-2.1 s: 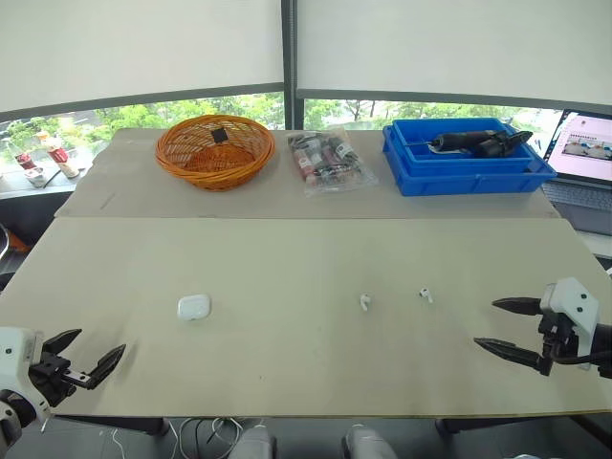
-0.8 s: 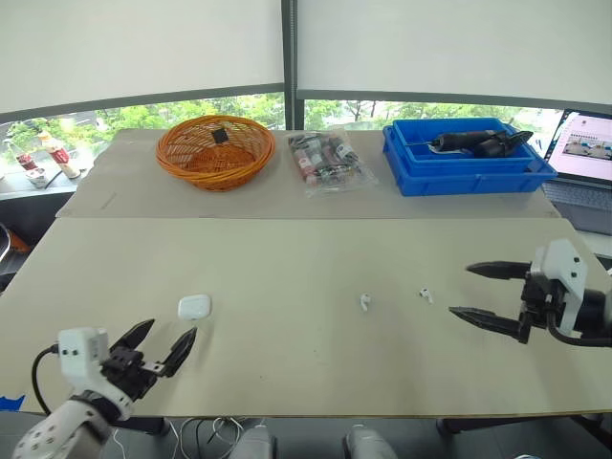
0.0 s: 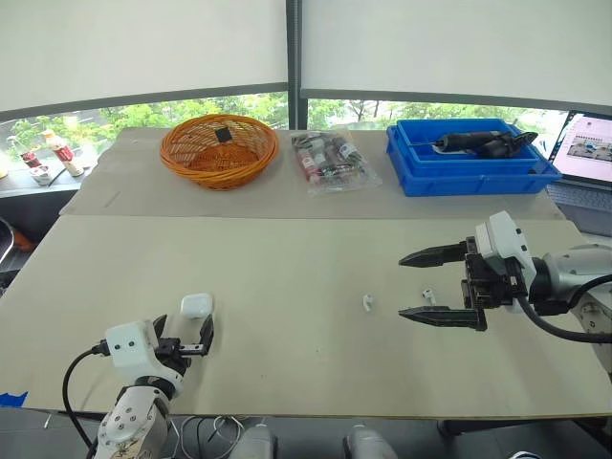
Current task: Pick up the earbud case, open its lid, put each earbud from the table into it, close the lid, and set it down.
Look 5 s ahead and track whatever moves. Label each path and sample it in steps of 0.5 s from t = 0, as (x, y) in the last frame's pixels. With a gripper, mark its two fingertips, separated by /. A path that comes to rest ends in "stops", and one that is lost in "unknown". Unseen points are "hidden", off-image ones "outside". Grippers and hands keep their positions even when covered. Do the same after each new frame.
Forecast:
white earbud case: (195, 307) (195, 307) (196, 310) (230, 310) (313, 305) (316, 303) (319, 301) (327, 300) (337, 299) stops
left gripper: (166, 315)/(210, 314) (177, 308)/(219, 309) (180, 307)/(216, 311) (220, 300)/(246, 315) (316, 284)/(324, 324) (318, 282)/(325, 324) (321, 280)/(327, 323) (325, 276)/(330, 321) (329, 271)/(336, 316) (332, 277)/(340, 312) (332, 292)/(338, 309)
right gripper: (399, 262)/(398, 313) (380, 260)/(384, 315) (376, 257)/(380, 312) (365, 268)/(363, 313) (342, 301)/(325, 320) (333, 302)/(320, 318) (323, 304)/(315, 315) (327, 301)/(321, 313) (340, 295)/(335, 311) (347, 292)/(344, 311) (354, 282)/(352, 310)

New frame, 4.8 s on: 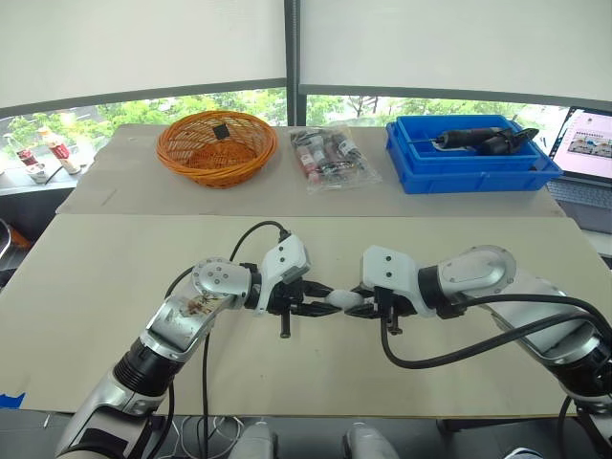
white earbud case: (344, 300) (333, 299) (332, 296) (330, 303) (325, 291) (301, 257) (291, 245) (289, 242) (291, 243) (292, 245) (291, 255)
white earbud: hidden (366, 302) (366, 302) (366, 302) (366, 302) (366, 302) (366, 302) (366, 302) (366, 302) (372, 301) (391, 346)
left gripper: (335, 291)/(341, 309) (327, 293)/(333, 310) (326, 292)/(332, 308) (323, 299)/(329, 316) (319, 291)/(325, 306) (297, 262)/(306, 273) (288, 250)/(297, 260) (286, 247)/(296, 256) (287, 248)/(297, 258) (289, 250)/(298, 260) (287, 260)/(297, 270)
right gripper: (347, 293)/(344, 312) (364, 267)/(363, 306) (339, 264)/(337, 309) (335, 259)/(332, 304) (362, 255)/(356, 298) (454, 298)/(436, 333) (487, 324)/(463, 361) (423, 302)/(393, 334) (384, 291)/(348, 304) (379, 297)/(365, 299) (391, 340)/(386, 349)

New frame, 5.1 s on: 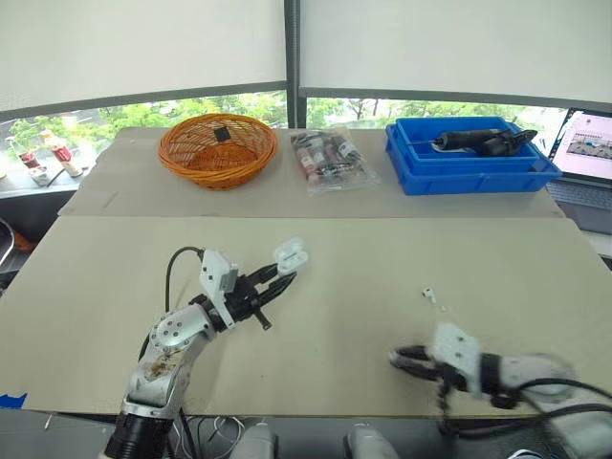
white earbud case: (291, 257) (292, 264) (297, 263) (300, 264) (302, 266) (304, 267) (304, 264) (311, 248) (318, 236) stops
white earbud: (395, 358) (451, 361) (453, 363) (454, 363) (455, 363) (456, 363) (457, 361) hidden hidden (310, 241) (310, 244)
left gripper: (287, 263)/(296, 273) (287, 270)/(296, 279) (293, 268)/(303, 277) (295, 269)/(306, 279) (298, 270)/(308, 280) (300, 272)/(310, 281) (300, 269)/(310, 279) (306, 256)/(316, 266) (311, 245)/(320, 255) stops
right gripper: (394, 351)/(390, 361) (447, 355)/(447, 367) (437, 339)/(442, 375) (444, 340)/(443, 375) (450, 341)/(445, 375) (455, 345)/(446, 373) (439, 341)/(432, 352) (364, 278)/(356, 286) (304, 227)/(295, 231) (314, 228)/(304, 233) (318, 230)/(307, 236)

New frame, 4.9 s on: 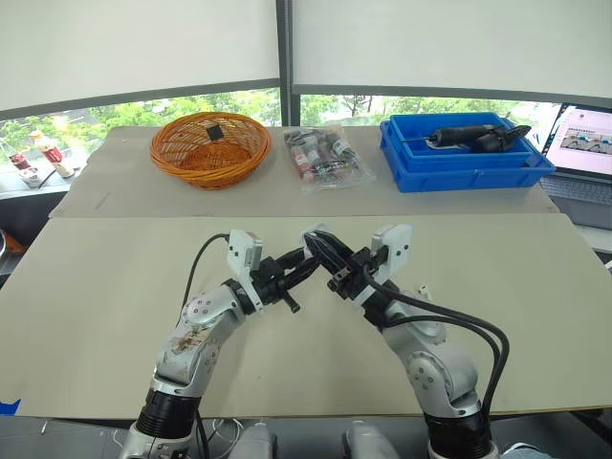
white earbud case: (317, 241) (314, 238) (312, 236) (310, 236) (307, 240) (305, 244) (305, 246) (305, 249) (304, 253) stops
white earbud: (310, 245) (309, 243) (308, 242) (307, 243) (303, 247) (301, 251) (301, 253) (301, 257) (300, 260) stops
white earbud: (427, 296) hidden hidden hidden hidden (429, 298) (424, 304) (436, 325) (453, 349) (462, 359) (469, 362)
left gripper: (312, 248)/(321, 258) (310, 245)/(320, 255) (309, 242)/(319, 252) (307, 242)/(317, 251) (303, 246)/(314, 256) (301, 250)/(312, 259) (301, 252)/(312, 262) (301, 255)/(312, 265) (301, 258)/(312, 268) (301, 260)/(312, 270) (303, 263)/(314, 273)
right gripper: (314, 230)/(304, 235) (336, 228)/(316, 240) (358, 226)/(328, 244) (387, 235)/(352, 256) (426, 262)/(393, 280) (443, 284)/(417, 298) (427, 298)/(416, 305) (434, 319)/(431, 328) (447, 343)/(449, 355) (447, 344)/(458, 370) (461, 344)/(465, 373)

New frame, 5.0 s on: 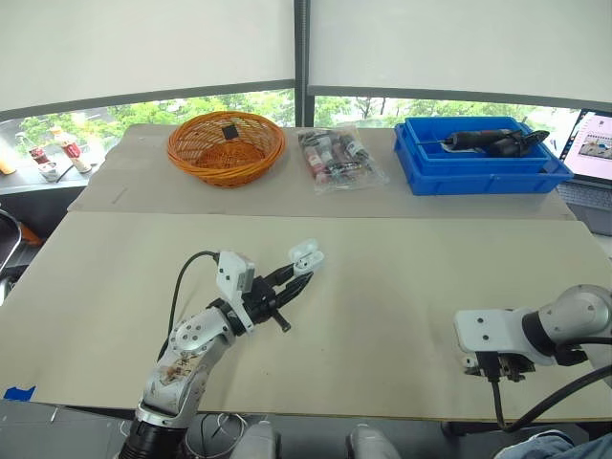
white earbud case: (306, 257) (307, 257) (308, 257) (308, 257) (309, 256) (317, 249) (321, 247) (324, 248) (324, 249) (329, 258) (366, 297)
white earbud: (302, 265) (303, 265) (304, 265) (304, 265) (306, 263) (312, 256) (316, 253) (318, 254) (318, 255) (323, 264) (357, 301)
white earbud: (469, 362) (469, 362) (469, 362) (467, 362) (440, 340) (361, 253) (338, 239) (330, 240) (331, 248) (336, 260) (372, 302)
left gripper: (303, 263)/(314, 273) (304, 263)/(315, 273) (304, 263)/(315, 273) (305, 263)/(316, 273) (306, 261)/(317, 271) (313, 255)/(322, 265) (317, 252)/(327, 262) (319, 253)/(330, 263) (318, 254)/(328, 266) (323, 262)/(333, 275) (357, 297)/(363, 314)
right gripper: (461, 344)/(465, 373) (465, 346)/(469, 370) (466, 348)/(469, 372) (463, 351)/(464, 370) (434, 333)/(434, 346) (358, 246)/(354, 258) (337, 229)/(330, 240) (330, 230)/(323, 241) (338, 234)/(324, 258) (382, 227)/(363, 255) (374, 267)/(370, 274)

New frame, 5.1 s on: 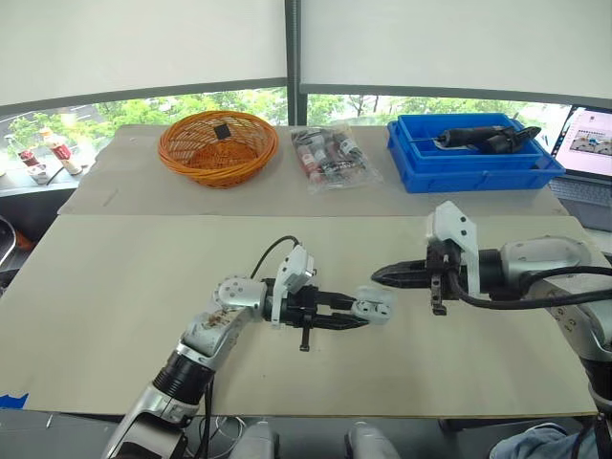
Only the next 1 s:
white earbud case: (373, 305) (368, 299) (347, 296)
left gripper: (363, 304)/(369, 321) (360, 294)/(366, 310) (342, 297)/(347, 302)
right gripper: (373, 274)/(371, 278) (372, 305)/(370, 310) (393, 296)/(391, 300)

